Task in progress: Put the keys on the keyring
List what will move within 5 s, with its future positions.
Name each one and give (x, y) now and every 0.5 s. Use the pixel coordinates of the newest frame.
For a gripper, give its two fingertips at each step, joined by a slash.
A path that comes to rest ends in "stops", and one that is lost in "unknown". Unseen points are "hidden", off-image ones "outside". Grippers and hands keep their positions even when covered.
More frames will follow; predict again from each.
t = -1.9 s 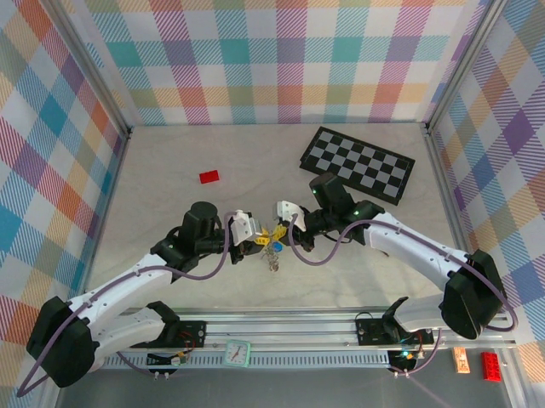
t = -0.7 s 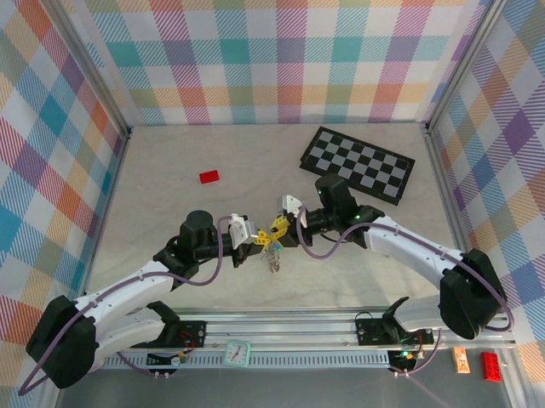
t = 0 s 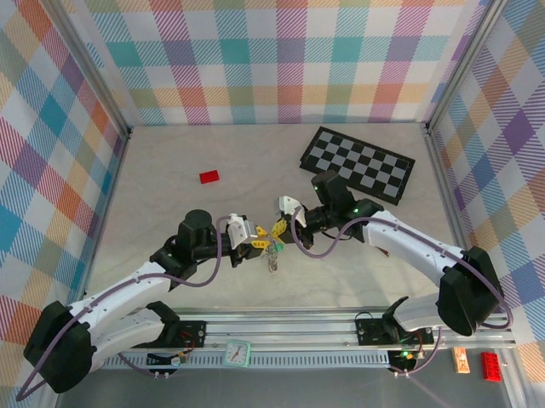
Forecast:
robot's right gripper: (272, 236)/(272, 236) (270, 240)/(270, 240) (270, 241)/(270, 231) (278, 235)/(281, 230) (275, 238)/(276, 237) (274, 240)/(274, 240) (278, 235)/(283, 227) (272, 238)/(273, 230) (271, 237)/(271, 237) (274, 235)/(274, 235) (271, 239)/(271, 239)

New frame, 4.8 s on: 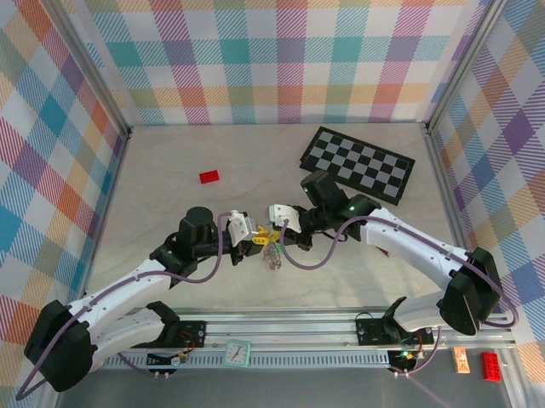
robot's right gripper: (272, 239)/(272, 239) (272, 240)/(272, 231) (278, 241)/(281, 233) (277, 236)/(280, 233) (276, 234)/(276, 234) (273, 237)/(274, 237) (279, 237)/(282, 228) (275, 240)/(275, 233) (272, 239)/(272, 236) (272, 234)/(272, 234) (270, 239)/(270, 239)

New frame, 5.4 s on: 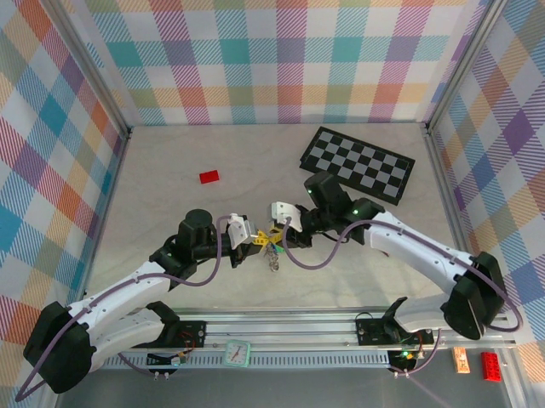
large metal keyring: (272, 250) (272, 250) (272, 250) (271, 251) (271, 251) (256, 253) (232, 255) (240, 251) (248, 246) (255, 243) (255, 243)
key with blue tag: (275, 244) (276, 240) (276, 237) (277, 236) (278, 234) (262, 233) (233, 232) (254, 231) (275, 230) (292, 229) (294, 229)
key with green tag: (278, 249) (276, 251) (275, 251) (275, 250) (276, 249) (260, 256) (234, 270) (229, 261) (224, 253) (221, 246) (221, 246)
robot's left gripper: (268, 240)/(268, 240) (269, 240)/(269, 240) (270, 238)/(270, 238) (270, 238)/(270, 238) (269, 240)/(269, 240) (250, 218)/(258, 230) (170, 193)/(193, 197) (161, 194)/(187, 195) (167, 195)/(193, 194) (165, 200)/(193, 198) (158, 210)/(184, 206)
robot's right gripper: (272, 240)/(272, 233) (280, 253)/(281, 243) (273, 248)/(274, 239) (272, 241)/(272, 240) (278, 238)/(278, 237) (282, 230)/(282, 230) (235, 234)/(235, 234) (239, 224)/(239, 224) (284, 227)/(284, 227) (305, 231)/(307, 219) (360, 203)/(376, 199)

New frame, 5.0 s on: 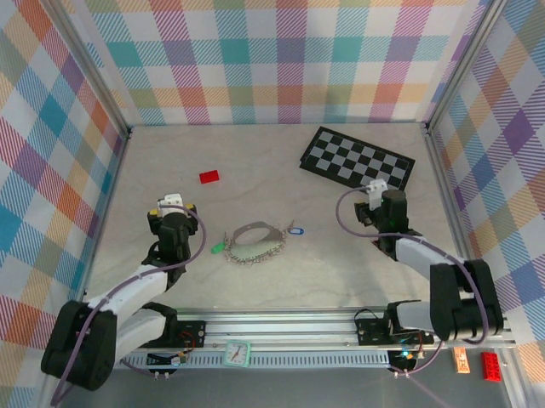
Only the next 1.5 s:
robot's left gripper: (158, 210)/(184, 206) (171, 207)/(195, 204) (168, 201)/(197, 197) (169, 203)/(198, 199)

